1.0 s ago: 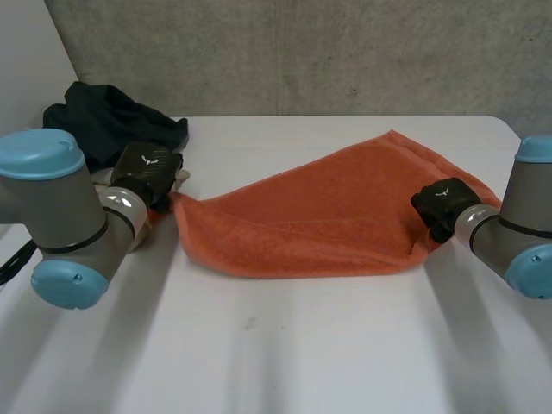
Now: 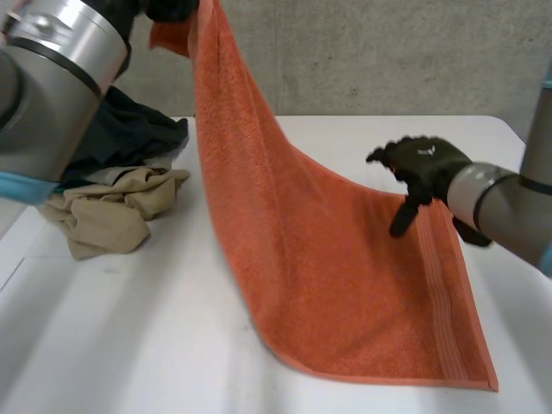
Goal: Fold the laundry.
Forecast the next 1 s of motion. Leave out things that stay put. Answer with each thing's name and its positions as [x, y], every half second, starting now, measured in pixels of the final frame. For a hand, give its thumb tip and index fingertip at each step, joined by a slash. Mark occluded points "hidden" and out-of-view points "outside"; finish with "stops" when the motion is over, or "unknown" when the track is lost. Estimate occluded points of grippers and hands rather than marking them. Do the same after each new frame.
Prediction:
orange towel: [329, 252] [279, 179] [288, 141]
left robot hand: [191, 13]/[197, 2] outside [167, 97]/[176, 83]
right robot hand: [395, 233]/[367, 160] [374, 161]/[369, 137] [409, 141]/[400, 123]

